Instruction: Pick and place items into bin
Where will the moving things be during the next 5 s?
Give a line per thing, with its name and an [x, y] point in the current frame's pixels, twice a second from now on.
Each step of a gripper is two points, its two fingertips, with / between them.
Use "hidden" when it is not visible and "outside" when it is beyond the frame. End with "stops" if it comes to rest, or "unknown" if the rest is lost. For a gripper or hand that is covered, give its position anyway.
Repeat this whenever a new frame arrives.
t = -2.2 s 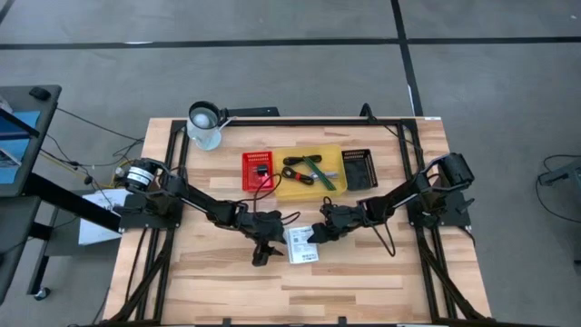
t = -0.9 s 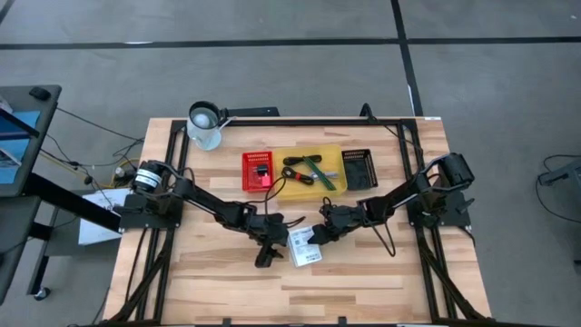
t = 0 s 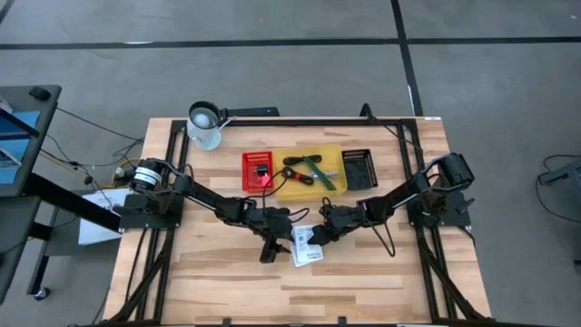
white-labelled flat drive: [307, 245] [308, 243] [308, 242] [314, 236] [330, 216] [352, 186] [364, 169] [369, 163] [369, 162] [365, 166] [364, 166]
robot's right gripper: [309, 242]/[315, 240] [310, 242]/[314, 240] [309, 241]/[311, 240] [311, 236]/[312, 235] [324, 220]/[326, 219] [351, 186]/[353, 185] [366, 167]/[368, 166] [369, 163]/[371, 162] [367, 161]/[370, 160] [365, 161]/[369, 161] [373, 145]/[378, 143]

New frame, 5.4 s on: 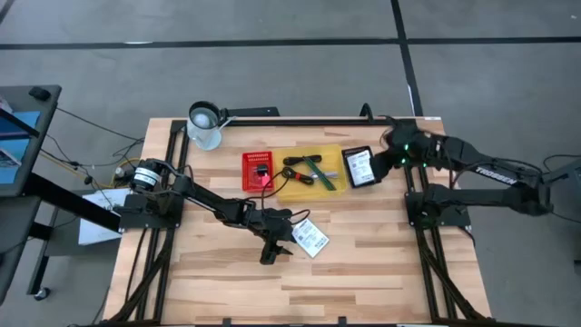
robot's left gripper: [296, 244]/[293, 254] [298, 245]/[295, 256] [289, 237]/[289, 247] [284, 240]/[285, 250] [286, 237]/[288, 247] [286, 242]/[287, 252] [290, 242]/[292, 252] stops
robot's right gripper: [370, 159]/[374, 156] [343, 195]/[346, 191] [332, 215]/[335, 211] [333, 225]/[335, 219] [335, 231]/[337, 226] [330, 235]/[332, 229] [323, 244]/[324, 238] [325, 246]/[326, 240] [323, 243]/[324, 237] stops

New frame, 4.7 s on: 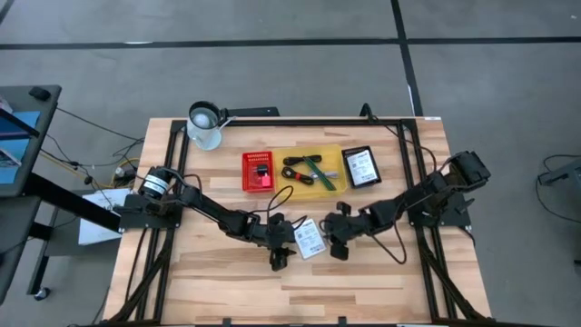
white-labelled flat drive: [309, 238] [308, 239] [309, 241] [311, 243] [311, 244] [311, 244] [311, 243] [312, 243] [315, 244] [315, 245] [313, 250]
robot's left gripper: [293, 241]/[294, 251] [293, 241]/[294, 251] [293, 241]/[294, 252] [295, 245]/[293, 256] [294, 236]/[292, 247] [295, 234]/[293, 241] [300, 242]/[300, 242] [303, 245]/[303, 245] [302, 247]/[302, 247] [300, 250]/[300, 250] [298, 254]/[298, 254]
robot's right gripper: [324, 237]/[325, 230] [315, 249]/[315, 242] [308, 259]/[307, 252] [323, 244]/[323, 237] [324, 243]/[324, 236] [328, 242]/[329, 236] [331, 236]/[332, 229] stops

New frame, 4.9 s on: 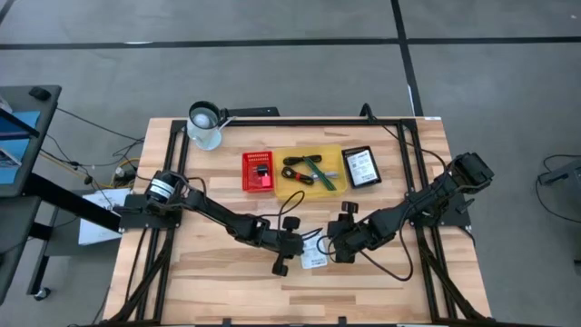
white-labelled flat drive: [313, 250] [312, 251] [309, 250] [306, 249] [305, 249] [302, 249] [301, 249] [299, 249] stops
robot's left gripper: [298, 253]/[298, 253] [297, 254]/[297, 254] [296, 253]/[296, 253] [295, 253]/[295, 253] [294, 254]/[294, 254] [291, 254]/[291, 254] [291, 253]/[291, 253] [286, 252]/[286, 252] stops
robot's right gripper: [332, 234]/[333, 225] [331, 233]/[332, 224] [331, 233]/[332, 224] [330, 233]/[332, 224] [329, 234]/[330, 224] [329, 234]/[330, 224] [328, 232]/[330, 222] [328, 231]/[330, 221] [328, 230]/[330, 220] [324, 232]/[326, 222] [317, 250]/[318, 237]

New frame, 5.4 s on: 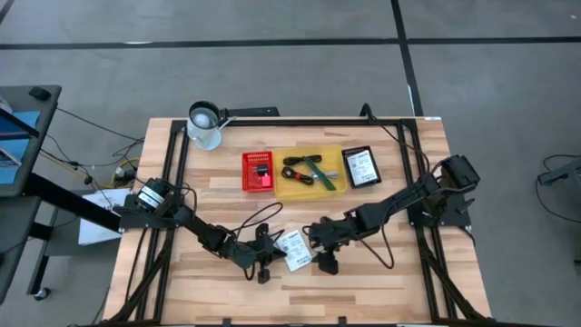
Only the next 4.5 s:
robot's right gripper: [310, 261]/[310, 248] [307, 260]/[310, 250] [304, 257]/[307, 246] [303, 253]/[307, 243] [303, 253]/[307, 243] [303, 253]/[307, 244] [304, 257]/[308, 249] [296, 257]/[300, 249] stops

